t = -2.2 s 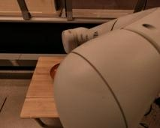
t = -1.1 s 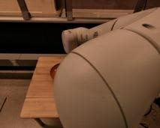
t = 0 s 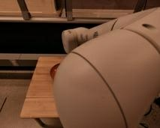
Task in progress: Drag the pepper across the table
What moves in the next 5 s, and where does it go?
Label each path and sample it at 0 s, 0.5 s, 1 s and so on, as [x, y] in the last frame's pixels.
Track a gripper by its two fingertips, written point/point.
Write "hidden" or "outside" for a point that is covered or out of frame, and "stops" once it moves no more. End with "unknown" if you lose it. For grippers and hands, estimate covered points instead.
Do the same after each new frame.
robot's right gripper: [85, 79]/[67, 86] [86, 79]/[67, 86] [86, 79]/[68, 86] [93, 78]/[75, 83] [97, 77]/[79, 82] [97, 76]/[79, 81] [96, 75]/[79, 80] [96, 75]/[79, 80] [97, 75]/[80, 80] [111, 74]/[94, 77] [112, 75]/[95, 76]

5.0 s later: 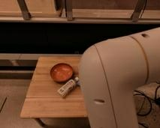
robot's right gripper: [112, 75]/[95, 76] [112, 78]/[96, 78] [114, 83]/[98, 83] [113, 84]/[97, 85] [109, 85]/[94, 88] [109, 89]/[95, 91] [102, 90]/[97, 91] [103, 91]/[99, 91] [111, 91]/[107, 91] [119, 93]/[115, 93] [123, 93]/[112, 93]

